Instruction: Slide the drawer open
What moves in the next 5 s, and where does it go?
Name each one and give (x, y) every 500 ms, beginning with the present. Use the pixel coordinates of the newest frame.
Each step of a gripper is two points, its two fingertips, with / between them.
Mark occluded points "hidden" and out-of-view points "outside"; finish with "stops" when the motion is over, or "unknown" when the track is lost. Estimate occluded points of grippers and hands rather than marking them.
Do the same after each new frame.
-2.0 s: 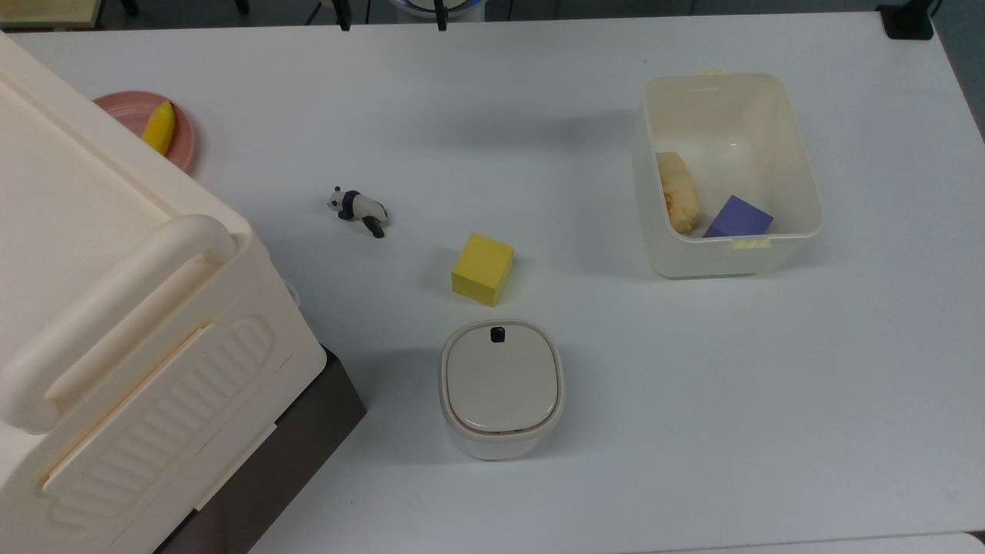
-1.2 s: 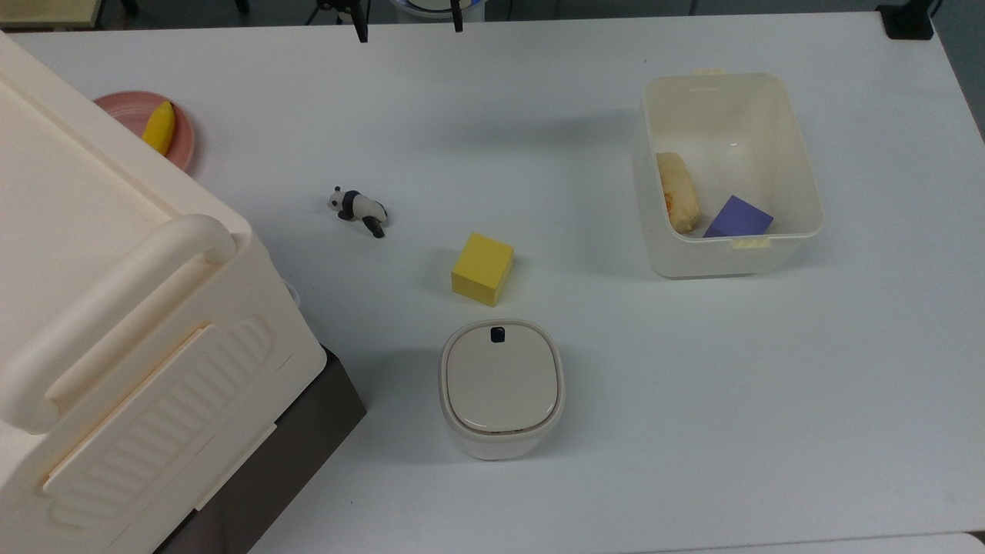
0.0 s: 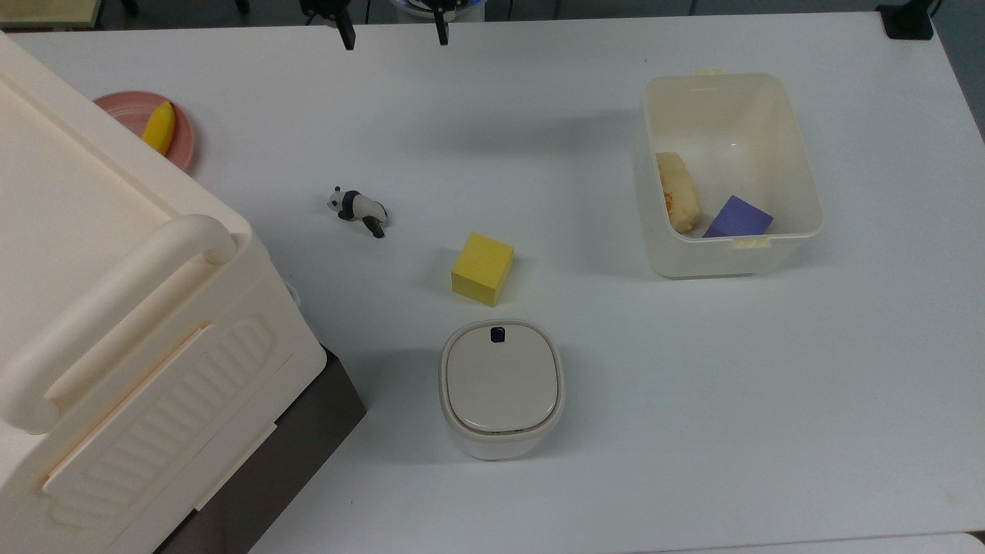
gripper: (357, 45)/(441, 41) (317, 78)/(404, 80) (299, 155)/(383, 146) (286, 219)/(367, 211) (263, 242)/(345, 230) (232, 249)/(309, 225) (239, 261)/(309, 229) (241, 265)/(309, 231) (242, 267)/(304, 235) (245, 268)/(294, 242) (243, 269)/(289, 245)

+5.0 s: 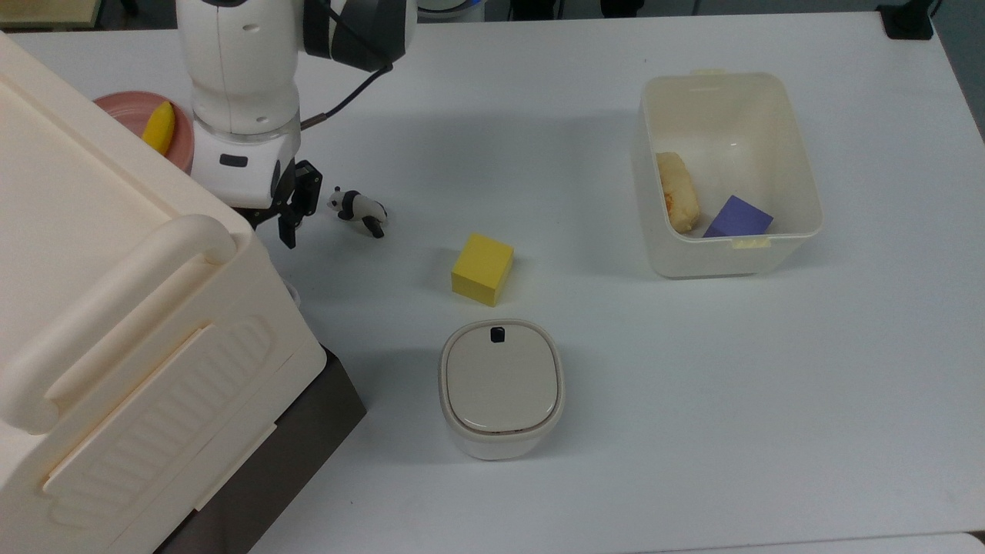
wooden drawer with white handle: (157, 360) (157, 360) (157, 360) (157, 360) (157, 360) (160, 357) (160, 357) (160, 357) (164, 353) (177, 340) (197, 319)
gripper: (243, 269)/(288, 246) (244, 269)/(288, 248) (244, 269)/(286, 249) (240, 267)/(283, 248) (243, 265)/(275, 251) (252, 261)/(262, 256) (252, 261)/(262, 257) (253, 261)/(262, 257) (256, 259)/(265, 254) (272, 248)/(281, 244) (300, 226)/(307, 222)

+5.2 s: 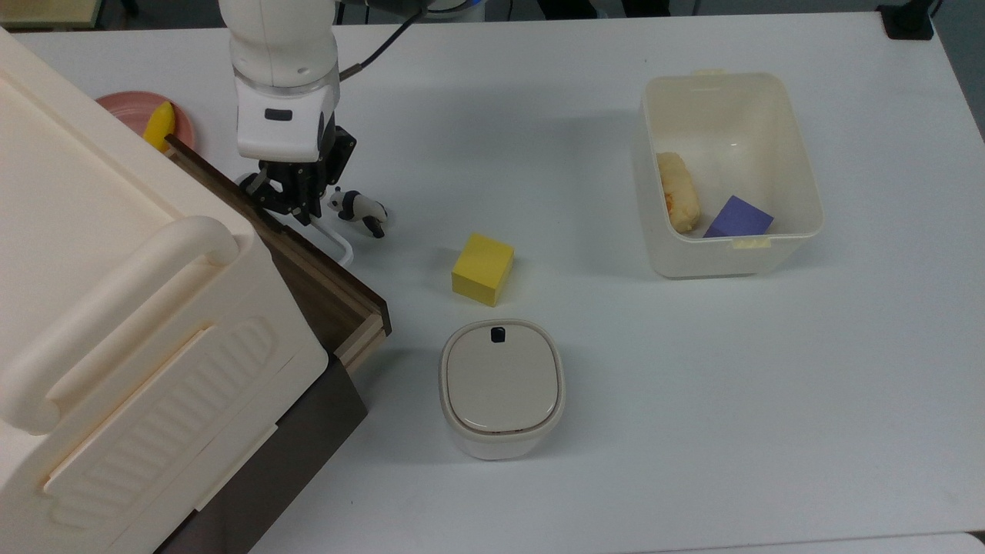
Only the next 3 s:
wooden drawer with white handle: (206, 309) (221, 296) (226, 291) stops
gripper: (305, 222)/(313, 217) (320, 210)/(327, 206) (326, 204)/(333, 200) (326, 203)/(338, 196) (320, 153)/(334, 145) (301, 47)/(383, 39) (296, 25)/(381, 34)

